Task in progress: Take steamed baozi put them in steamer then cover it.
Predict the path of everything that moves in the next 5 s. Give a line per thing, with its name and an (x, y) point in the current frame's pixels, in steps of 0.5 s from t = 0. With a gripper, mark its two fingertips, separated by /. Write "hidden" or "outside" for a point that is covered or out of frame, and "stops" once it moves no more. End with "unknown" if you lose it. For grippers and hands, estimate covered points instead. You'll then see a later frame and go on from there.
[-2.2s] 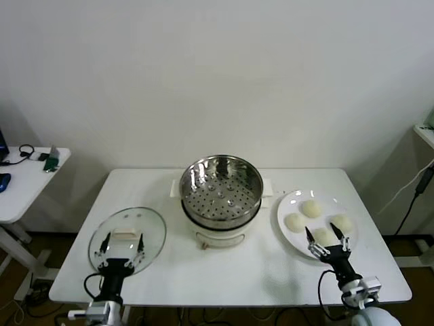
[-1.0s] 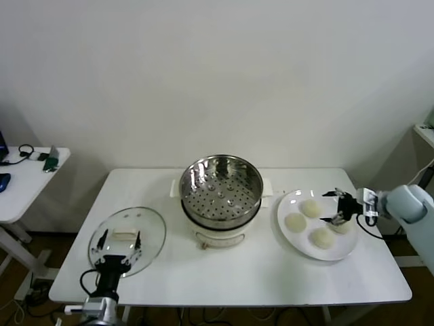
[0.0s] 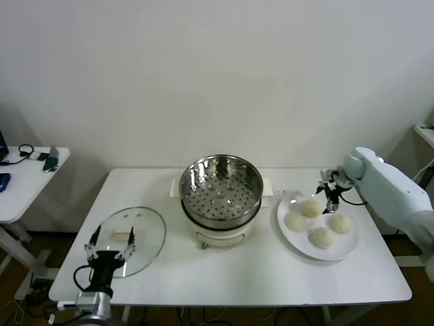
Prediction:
white baozi: (311, 209) (311, 209) (311, 208) (310, 199) (297, 163) (259, 145) (232, 157) (225, 173) (221, 180) stops
robot's right gripper: (315, 197)/(321, 217) (311, 200)/(317, 220) (309, 201)/(314, 219) (309, 190)/(316, 207) (286, 143)/(300, 159) (235, 142)/(256, 151) (212, 168)/(233, 171) (213, 179)/(234, 181) (214, 177)/(237, 180) (232, 160)/(255, 170) (281, 170)/(293, 191)

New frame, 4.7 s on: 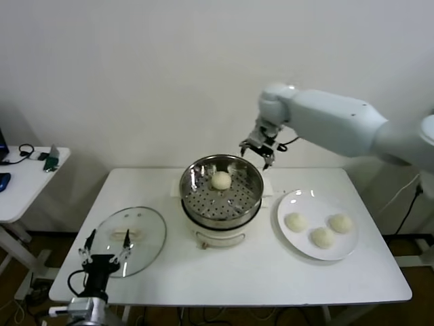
white baozi: (295, 222) (295, 222) (295, 222) (295, 222) (295, 222) (296, 209) (285, 177) (246, 160) (221, 168) (212, 183) (203, 198)
robot's right gripper: (254, 158)/(272, 175) (294, 186)/(303, 208) (300, 208)/(307, 229) (298, 213)/(303, 234) (296, 215)/(300, 234) (298, 204)/(301, 222) (287, 162)/(290, 180) (240, 150)/(242, 169) (211, 172)/(214, 190) (205, 188)/(209, 207) (209, 185)/(214, 206)

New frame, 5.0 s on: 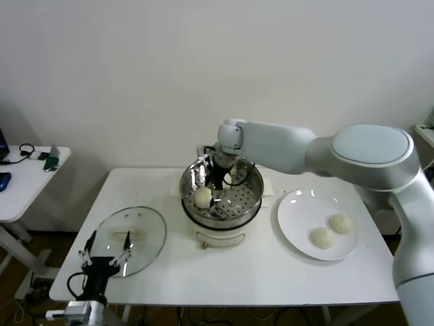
white baozi: (323, 238) (323, 238) (323, 238) (323, 238) (323, 238) (323, 237) (323, 236) (312, 205) (273, 170) (246, 181) (232, 196)
robot's right gripper: (209, 185)/(214, 206) (244, 168)/(252, 189) (299, 185)/(308, 207) (319, 214)/(328, 237) (319, 226)/(329, 249) (320, 230)/(329, 251) (320, 230)/(329, 249) (306, 198)/(319, 214) (261, 162)/(281, 173) (226, 183)/(248, 186) (221, 205)/(244, 204)

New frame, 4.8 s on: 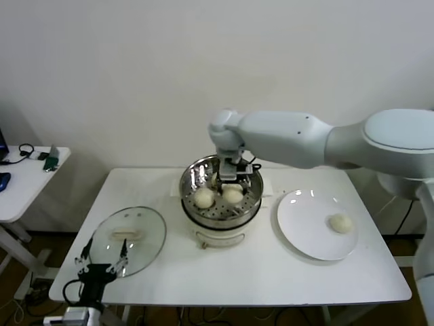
white baozi: (233, 194) (232, 199) (231, 205) (230, 209) stops
white baozi: (340, 223) (340, 223) (340, 223) (340, 223) (340, 223) (340, 223) (340, 223) (340, 222) (331, 207) (295, 171) (256, 161)
robot's left gripper: (91, 241)/(124, 241) (90, 242)/(123, 242) (90, 241)/(123, 241) (93, 237)/(125, 237) (93, 237)/(125, 238) (96, 239)/(128, 239) (96, 238)/(128, 239) (96, 238)/(128, 239) (98, 236)/(130, 237) (102, 232)/(134, 234) (106, 235)/(138, 238)
robot's right gripper: (223, 198)/(246, 199) (220, 211)/(243, 211) (220, 201)/(245, 202) (248, 173)/(271, 186) (303, 181)/(316, 201) (332, 202)/(341, 224) (338, 214)/(346, 235) (339, 216)/(346, 235) (332, 204)/(336, 221) (293, 160)/(295, 178) (254, 154)/(256, 172)

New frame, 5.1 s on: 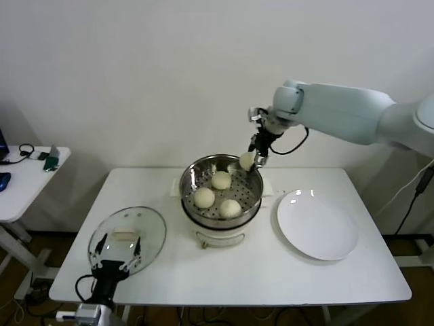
white baozi: (249, 161) (242, 181) (240, 189) stops
robot's left gripper: (106, 236)/(138, 239) (104, 238)/(136, 241) (103, 239)/(135, 242) (103, 237)/(135, 240) (102, 231)/(134, 235) (101, 225)/(134, 229) (100, 219)/(134, 224) (101, 218)/(131, 230) (115, 224)/(128, 241) (119, 225)/(124, 243) (123, 220)/(125, 237)
robot's right gripper: (249, 156)/(251, 174) (243, 175)/(246, 193) (242, 180)/(246, 201) (244, 172)/(248, 192) (243, 149)/(243, 171) (254, 132)/(244, 153) (286, 139)/(267, 154) (318, 172)/(294, 180) (334, 210)/(308, 214) (337, 221)/(311, 225) (339, 225)/(313, 229)

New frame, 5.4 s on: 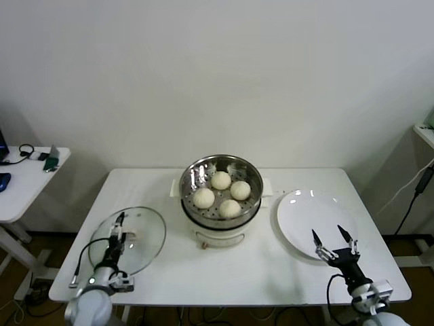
glass lid with white handle: (128, 242) (127, 241) (126, 241) (114, 231) (100, 219) (101, 200) (138, 190) (178, 188) (208, 184) (216, 184) (219, 186)
robot's left gripper: (123, 215)/(125, 231) (125, 210)/(128, 226) (125, 215)/(127, 223) (123, 216)/(124, 218) (107, 203)/(107, 204) (86, 169)/(87, 171) (132, 163)/(133, 165) (179, 160)/(180, 162) (207, 156)/(207, 157) (216, 160)/(216, 162) (222, 161)/(222, 163)
robot's right gripper: (340, 227)/(314, 231) (340, 228)/(314, 232) (337, 229)/(311, 233) (340, 229)/(314, 233) (347, 223)/(321, 229) (336, 218)/(311, 224) (328, 213)/(304, 220) (328, 214)/(304, 220) (331, 216)/(307, 222) (332, 217)/(308, 223) (334, 218)/(310, 224)

